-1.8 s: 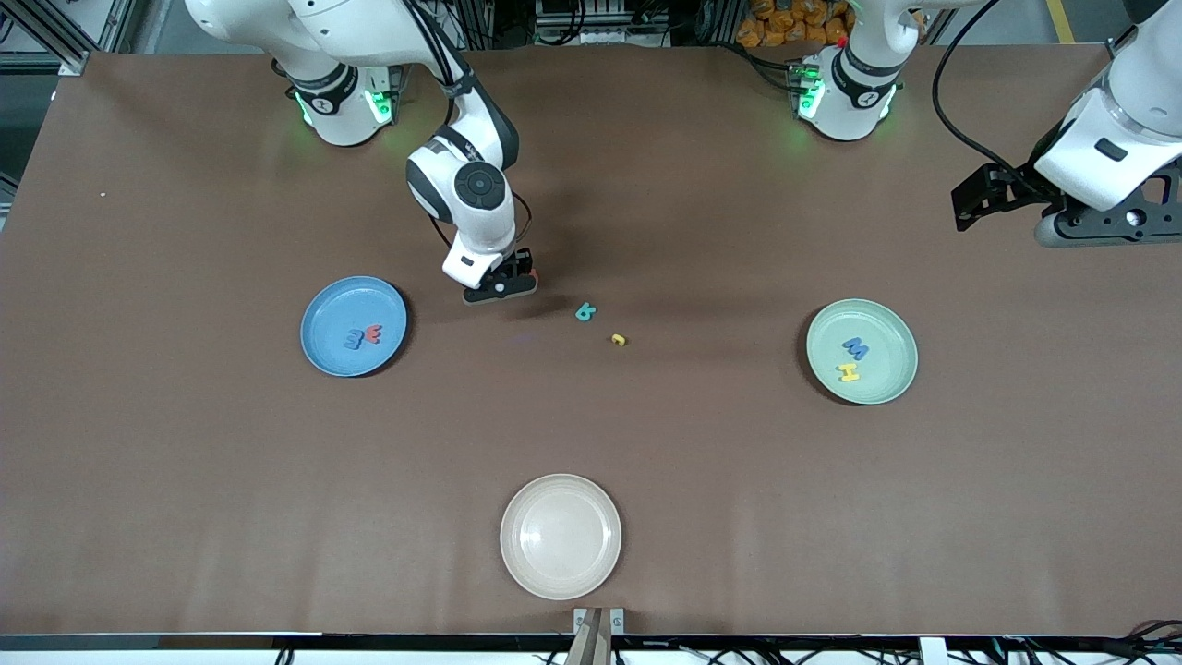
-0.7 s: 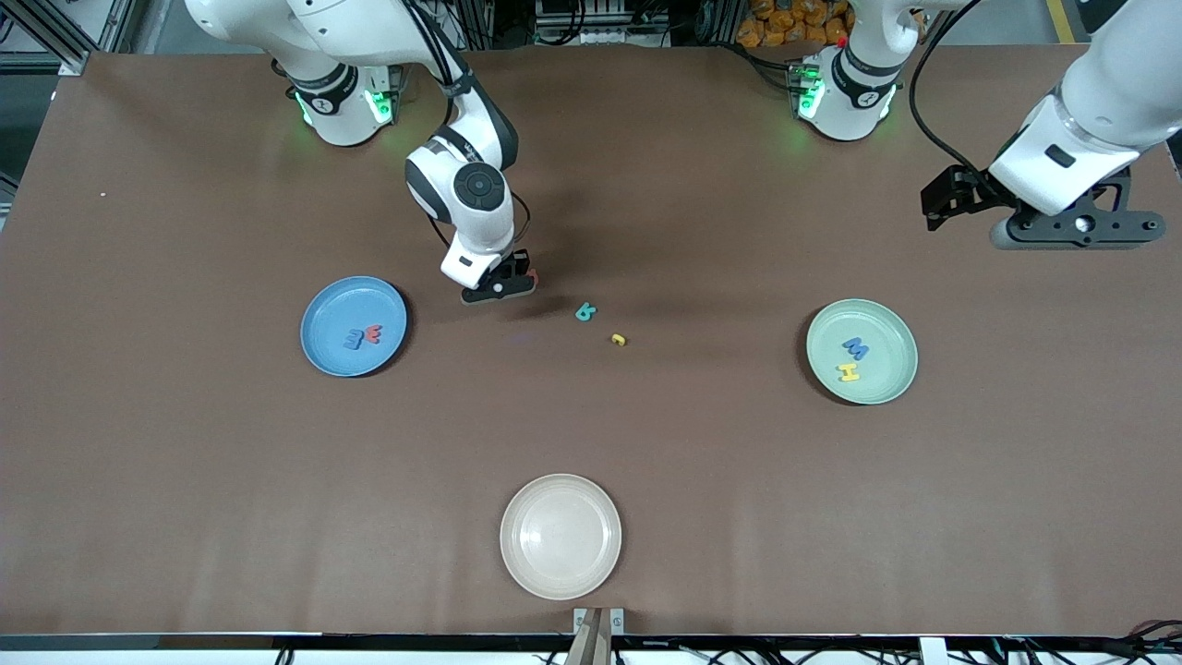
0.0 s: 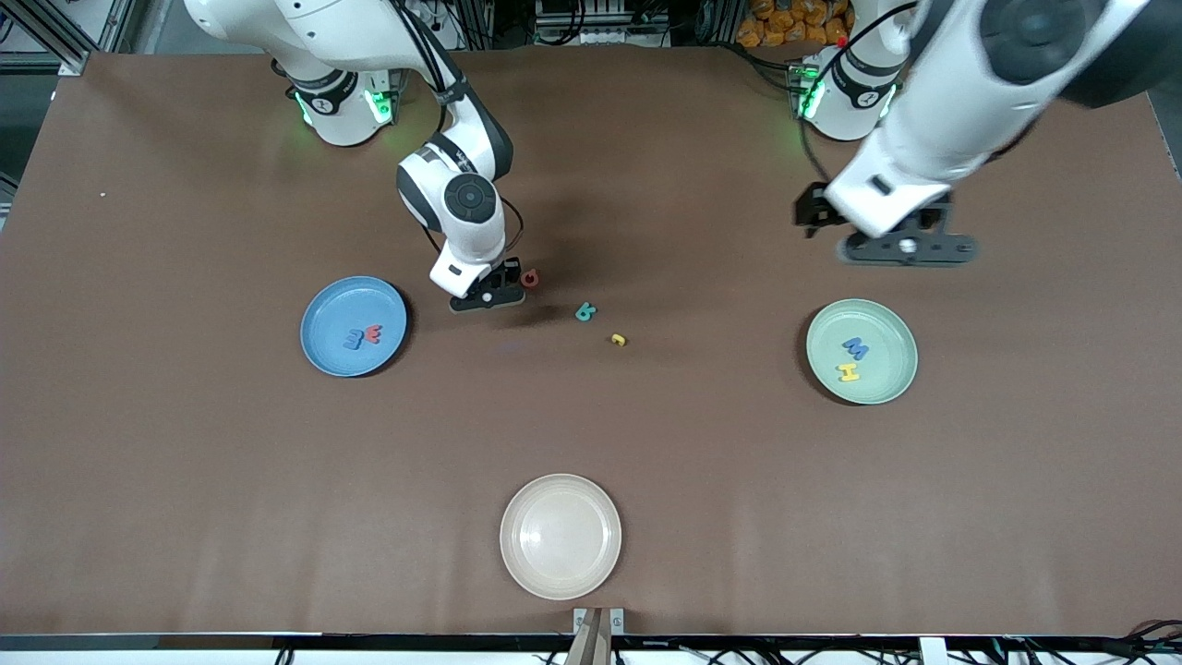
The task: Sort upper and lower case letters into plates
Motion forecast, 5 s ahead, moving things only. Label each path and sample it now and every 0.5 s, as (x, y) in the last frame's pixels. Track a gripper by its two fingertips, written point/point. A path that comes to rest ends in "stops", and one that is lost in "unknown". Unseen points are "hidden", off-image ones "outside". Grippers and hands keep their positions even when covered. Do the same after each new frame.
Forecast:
robot's left gripper: (810, 232)/(881, 233) (711, 264)/(773, 255) (651, 310)/(698, 283) (594, 311)/(630, 279) (581, 317)/(613, 283) (570, 327)/(600, 294) (567, 329)/(599, 297) (566, 330)/(597, 299) (568, 330)/(598, 299) (572, 325)/(589, 307) (583, 333)/(595, 320)
robot's right gripper: (474, 291)/(493, 288) (463, 296)/(483, 293) (424, 317)/(444, 313) (399, 324)/(420, 319) (377, 329)/(398, 324) (366, 334)/(387, 330) stops

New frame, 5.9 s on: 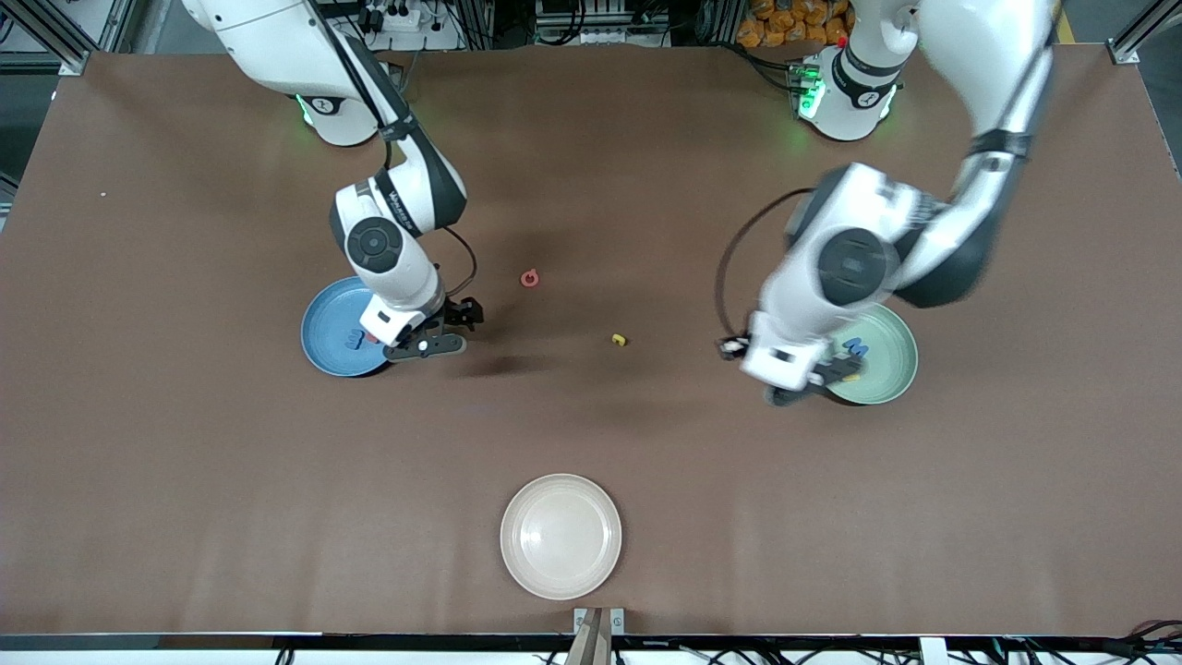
robot's left gripper: (741, 352)/(762, 343) (845, 360)/(866, 354) (858, 356)/(878, 352) (854, 358)/(899, 352) (915, 324)/(980, 320) (981, 268)/(1060, 261) (1032, 237)/(1116, 225) (1048, 236)/(1132, 224) (1044, 234)/(1129, 224) (1016, 232)/(1101, 226) (994, 235)/(1074, 231)
robot's right gripper: (424, 333)/(471, 327) (484, 323)/(531, 329) (505, 314)/(550, 330) (536, 310)/(579, 329) (552, 305)/(594, 327) (563, 311)/(602, 336) (578, 322)/(617, 347) (588, 320)/(628, 342) stops

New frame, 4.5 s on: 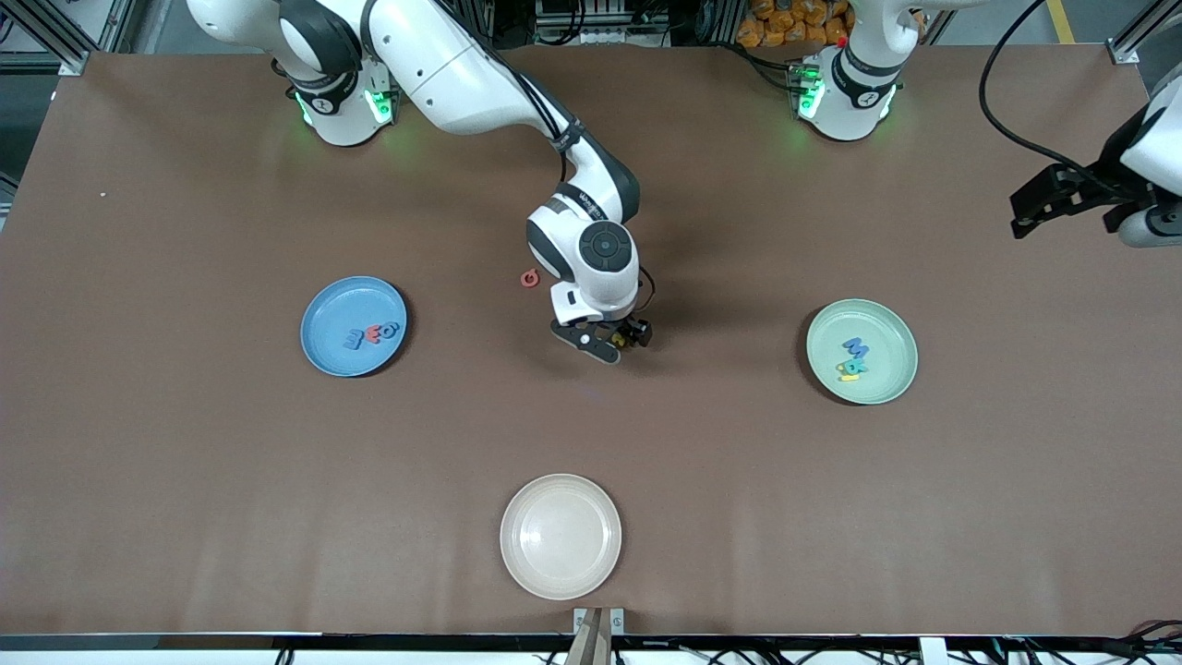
robot's left gripper: (1018, 232)/(1102, 226) (994, 235)/(1074, 231) (992, 238)/(1071, 235) (993, 238)/(1072, 235) (996, 239)/(1076, 236) (1007, 238)/(1088, 234) (1007, 237)/(1088, 233) (1000, 237)/(1081, 234) (967, 237)/(1047, 237) (965, 237)/(1046, 238) (935, 233)/(1015, 235)
robot's right gripper: (592, 319)/(632, 340) (593, 321)/(629, 340) (598, 328)/(631, 345) (602, 331)/(631, 346) (606, 334)/(626, 344) (607, 334)/(624, 343) (609, 336)/(622, 343) (610, 336)/(621, 342) (610, 336)/(621, 342) (606, 341)/(618, 346) (576, 340)/(588, 344)

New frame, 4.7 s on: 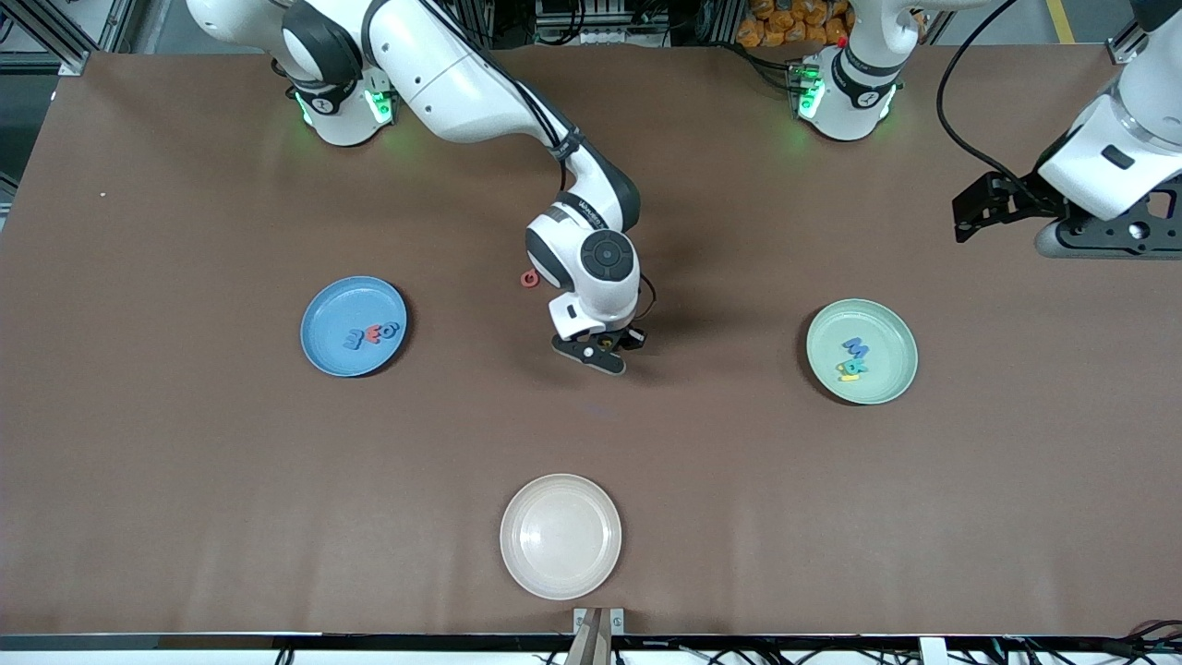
robot's left gripper: (960, 236)/(1040, 238) (922, 232)/(1001, 234) (851, 238)/(928, 238) (750, 246)/(818, 236) (674, 261)/(733, 241) (595, 265)/(649, 247) (555, 252)/(608, 240) (525, 245)/(576, 235) (516, 267)/(561, 253) (514, 281)/(557, 266) (513, 284)/(553, 271)
robot's right gripper: (602, 340)/(614, 345) (563, 337)/(576, 342) (491, 329)/(505, 332) (408, 321)/(421, 323) (346, 328)/(359, 328) (342, 325)/(356, 325) (335, 324)/(362, 323) (323, 324)/(370, 322) (301, 328)/(349, 323) (215, 313)/(270, 306) (116, 309)/(183, 304)

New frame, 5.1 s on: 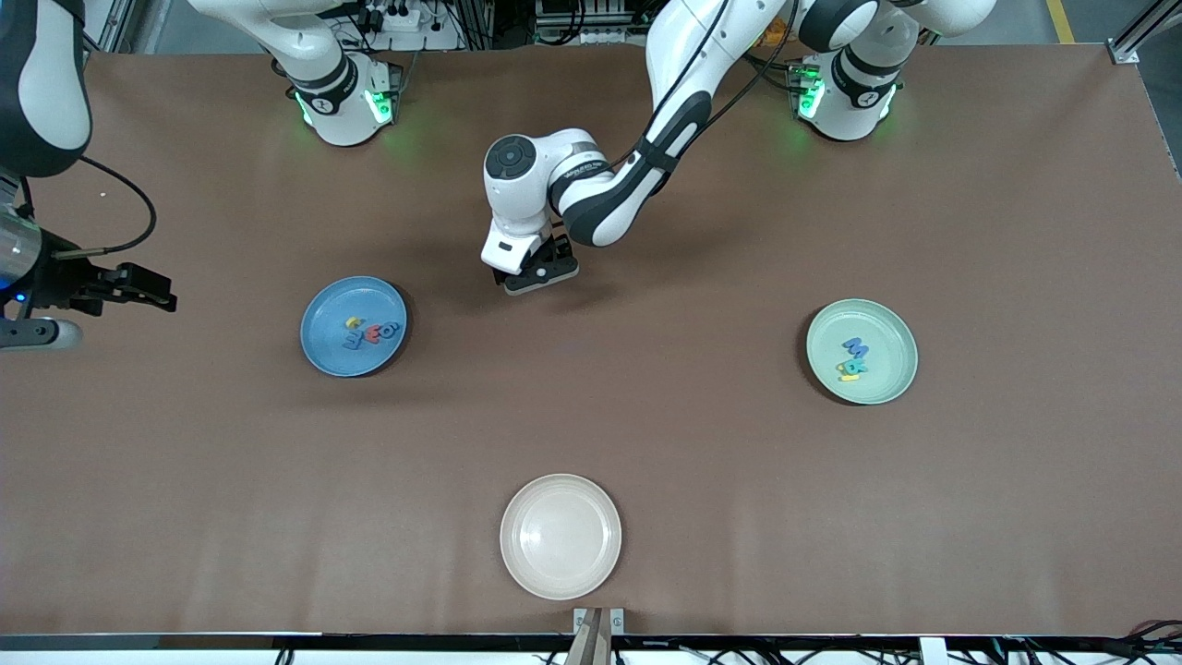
robot's left gripper: (514, 284)/(553, 271) (516, 287)/(552, 275) (516, 287)/(548, 276) (520, 284)/(540, 278) (516, 284)/(533, 279) (549, 285)/(569, 281) (646, 298)/(669, 295) (790, 306)/(814, 306) (869, 319)/(892, 320) (877, 335)/(897, 338) (884, 350)/(940, 356)
robot's right gripper: (105, 309)/(173, 305) (103, 308)/(170, 305) (103, 308)/(170, 304) (102, 308)/(169, 304) (102, 307)/(169, 304) (103, 307)/(170, 304) (103, 308)/(169, 304) (102, 308)/(168, 304) (120, 316)/(185, 312) (151, 306)/(215, 301) (151, 300)/(215, 296)

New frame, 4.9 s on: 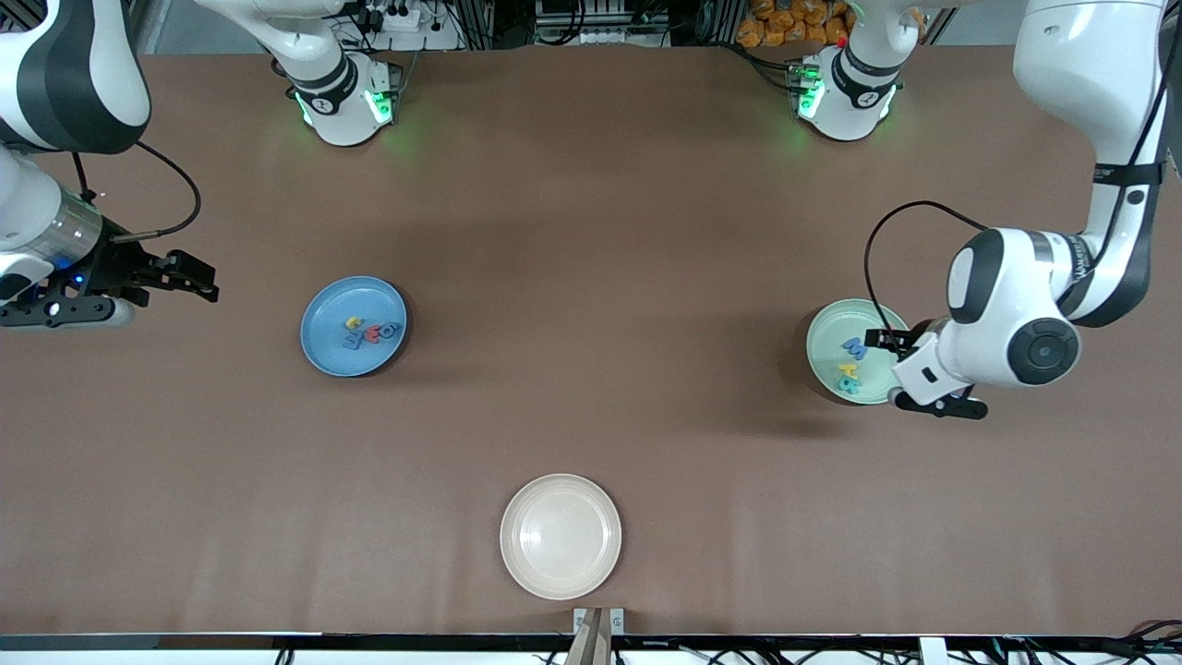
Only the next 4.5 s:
robot's left gripper: (876, 342)/(921, 347) (924, 353)/(989, 359) (982, 286)/(1061, 290) (1012, 236)/(1099, 241) (1029, 228)/(1117, 230) (1025, 224)/(1112, 227) (1011, 224)/(1096, 229) (1012, 229)/(1096, 234) (1014, 239)/(1098, 245) (1015, 240)/(1099, 245)
robot's right gripper: (151, 301)/(215, 296) (154, 294)/(216, 290) (149, 291)/(212, 288) (144, 292)/(206, 289) (134, 291)/(197, 290) (133, 288)/(196, 287) (125, 286)/(188, 286) (118, 287)/(182, 287) (72, 242)/(141, 243) (19, 197)/(96, 197)

